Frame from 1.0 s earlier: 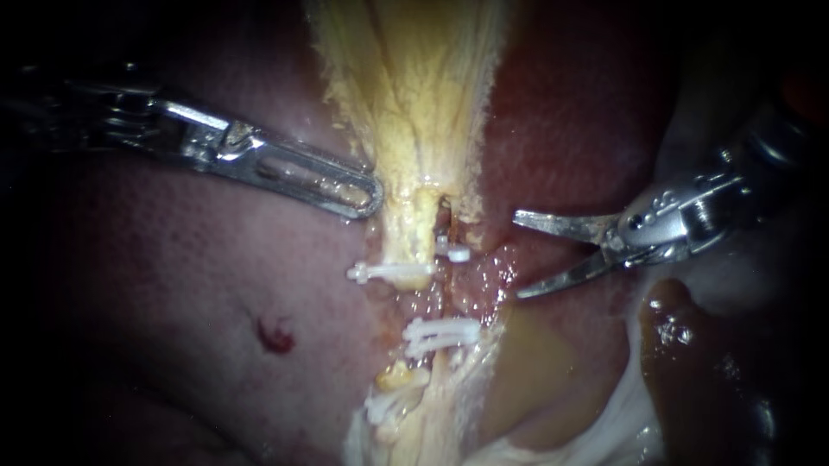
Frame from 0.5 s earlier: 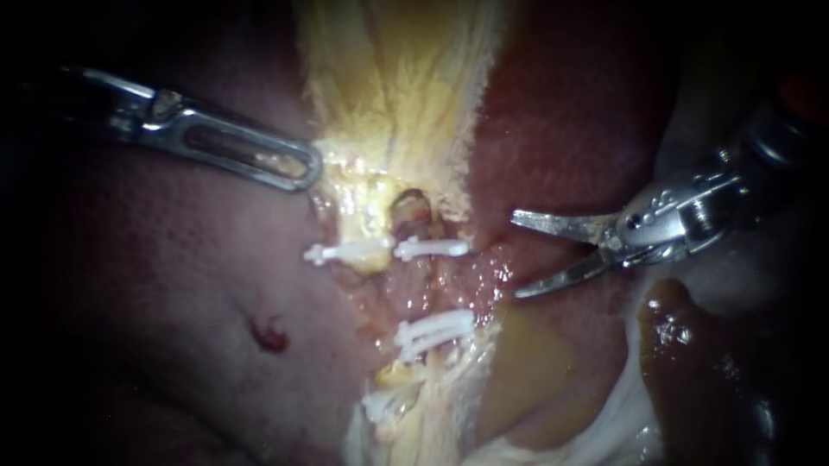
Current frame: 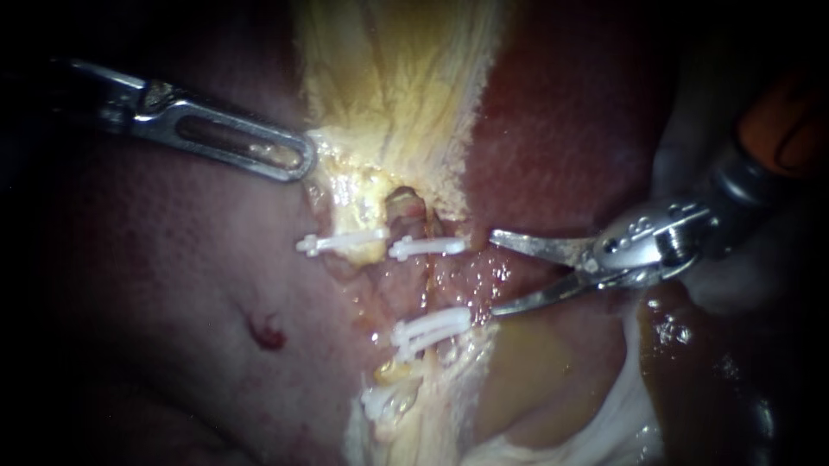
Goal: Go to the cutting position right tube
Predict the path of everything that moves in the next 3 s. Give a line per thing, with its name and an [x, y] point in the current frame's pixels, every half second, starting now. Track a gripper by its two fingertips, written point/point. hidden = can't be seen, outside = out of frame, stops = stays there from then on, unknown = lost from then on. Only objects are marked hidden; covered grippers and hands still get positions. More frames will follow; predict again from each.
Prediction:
right gripper: [491, 236]/[492, 312] [453, 256]/[451, 321] [403, 265]/[403, 329] [374, 274]/[390, 336] [358, 274]/[376, 340] [345, 273]/[350, 329] [335, 289]/[354, 349]

